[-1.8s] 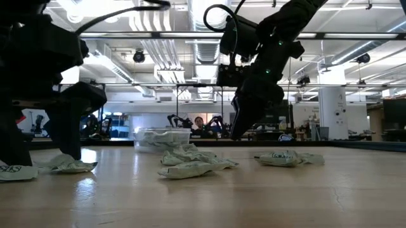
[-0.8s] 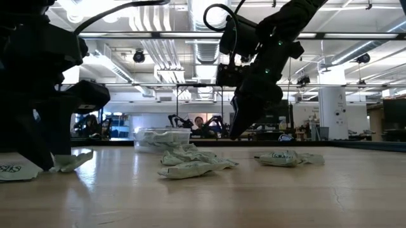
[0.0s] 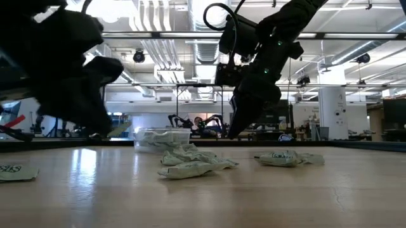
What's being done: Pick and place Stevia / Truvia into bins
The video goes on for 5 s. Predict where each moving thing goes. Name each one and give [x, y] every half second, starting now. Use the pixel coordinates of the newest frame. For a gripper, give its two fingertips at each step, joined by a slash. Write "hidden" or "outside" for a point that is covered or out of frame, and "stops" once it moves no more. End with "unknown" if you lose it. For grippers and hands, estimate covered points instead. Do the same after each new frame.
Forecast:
pale green sweetener packet: [114, 131] [141, 117] [157, 118] [159, 132] stops
robot's left gripper: [109, 129]/[109, 129] [142, 103]/[142, 103] [155, 120]/[155, 120] [161, 135]/[161, 135] [162, 130]/[159, 135] [148, 100]/[145, 104] [134, 75]/[126, 74] [131, 67]/[122, 65] [131, 68]/[123, 67] stops
robot's right gripper: [230, 138]/[229, 138] [228, 138]/[228, 138] [226, 136]/[226, 136] [228, 138]/[227, 138] [228, 139]/[227, 139] [227, 139]/[226, 139] [203, 129]/[203, 129] [200, 152]/[201, 153] [195, 152]/[196, 154] [192, 147]/[192, 151] [191, 148]/[193, 151]

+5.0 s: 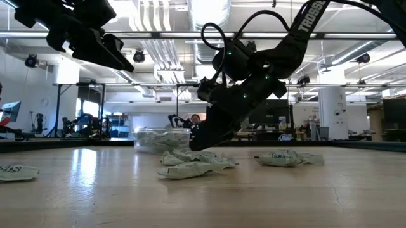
pale green sweetener packet: [185, 151] [185, 151] [184, 151] [185, 151] [192, 147] [198, 131] [190, 105] [170, 78] [164, 92] [169, 117] [171, 124]
robot's right gripper: [191, 148]/[193, 151] [186, 143]/[189, 146] [185, 143]/[188, 147] [182, 153]/[184, 156] [191, 153]/[192, 153] [196, 128]/[196, 128] [192, 111]/[192, 111] [168, 71]/[168, 71] [160, 100]/[160, 101] [169, 114]/[169, 114] [181, 110]/[182, 112]

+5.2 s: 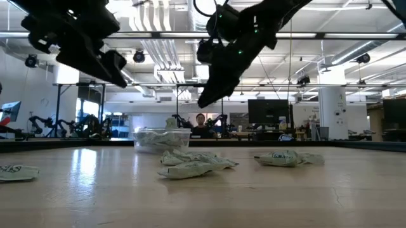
pale green sweetener packet: [13, 172] [13, 172] [13, 172] [23, 168] [33, 164] [75, 146] [116, 128] [150, 115] [152, 123] [152, 127] [155, 130]
robot's left gripper: [124, 85]/[110, 80] [72, 135]/[40, 125] [32, 137]/outside [28, 162]/outside [26, 160]/[24, 160] [133, 92]/[133, 92] [144, 107]/[144, 107] [147, 115]/[147, 115] [146, 122]/[144, 126] [151, 107]/[150, 113] [151, 126]/[148, 132]
robot's right gripper: [198, 104]/[199, 107] [227, 121]/[224, 123] [238, 133]/[237, 135] [238, 133]/[237, 135] [238, 133]/[237, 134] [234, 132]/[233, 133] stops

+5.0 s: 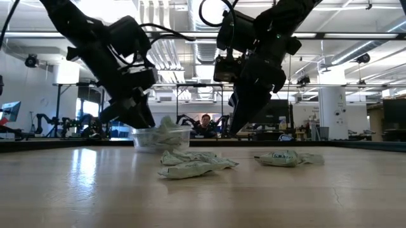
pale green sweetener packet: [302, 159] [302, 159] [306, 159] [296, 158] [285, 157] [283, 157] [269, 149] [247, 135] [210, 109] [172, 91] [165, 117]
robot's left gripper: [151, 126]/[148, 132] [157, 113]/[155, 118] [141, 93]/[139, 96] [140, 92]/[137, 95] [140, 96]/[136, 99] [139, 96]/[136, 99] [139, 97]/[136, 100] [139, 97]/[136, 100] [139, 97]/[135, 101] [135, 99]/[131, 103] [134, 97]/[130, 100]
robot's right gripper: [233, 133]/[232, 134] [234, 134]/[232, 135] [274, 141]/[271, 145] [279, 158]/[276, 159] [266, 150]/[263, 150] [261, 153]/[255, 153] [263, 159]/[257, 158] [255, 155]/[255, 155] [194, 102]/[194, 102] [165, 81]/[165, 81] [162, 108]/[162, 107]

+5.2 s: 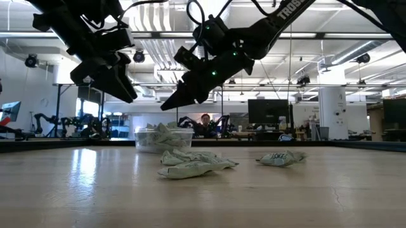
pale green sweetener packet: [175, 158] [175, 158] [175, 158] [172, 158] [172, 157] [171, 151] [173, 122] [171, 111] [162, 120] [161, 126] [161, 127]
robot's left gripper: [134, 97]/[130, 100] [135, 88]/[126, 87] [142, 94]/[124, 93] [170, 135]/[153, 139] [177, 154]/[161, 159] [169, 156]/[160, 159] [170, 127]/[169, 128] [169, 106]/[169, 107] [159, 119]/[159, 120] [158, 113]/[155, 120] [149, 76]/[145, 81]
robot's right gripper: [162, 108]/[163, 107] [198, 95]/[197, 97] [239, 125]/[238, 127] [259, 142]/[257, 143] [255, 139]/[254, 141] [255, 139]/[254, 140] [250, 138]/[249, 139] [247, 138]/[247, 138] [244, 136]/[243, 137] [245, 137]/[244, 138] [232, 133]/[231, 134]

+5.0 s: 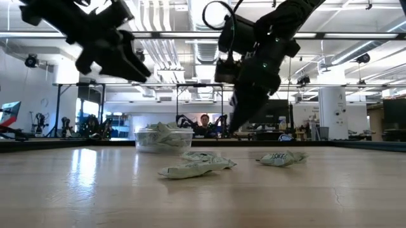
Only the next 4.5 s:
pale green sweetener packet: [198, 156] [198, 156] [198, 156] [197, 152] [191, 141] [181, 123] [168, 110] [165, 121] [166, 126] [166, 126]
robot's left gripper: [149, 76]/[145, 81] [139, 65]/[135, 69] [138, 67]/[133, 71] [138, 67]/[133, 71] [138, 67]/[133, 71] [138, 67]/[133, 71] [138, 67]/[133, 71] [137, 68]/[132, 72] [137, 68]/[132, 72] [143, 71]/[130, 72]
robot's right gripper: [232, 133]/[231, 134] [213, 136]/[211, 136] [211, 146]/[208, 147] [212, 154]/[208, 155] [206, 150]/[205, 150] [189, 124]/[189, 124] [174, 108]/[174, 107] [172, 126]/[173, 126] [173, 125]/[175, 123] [210, 110]/[211, 110]

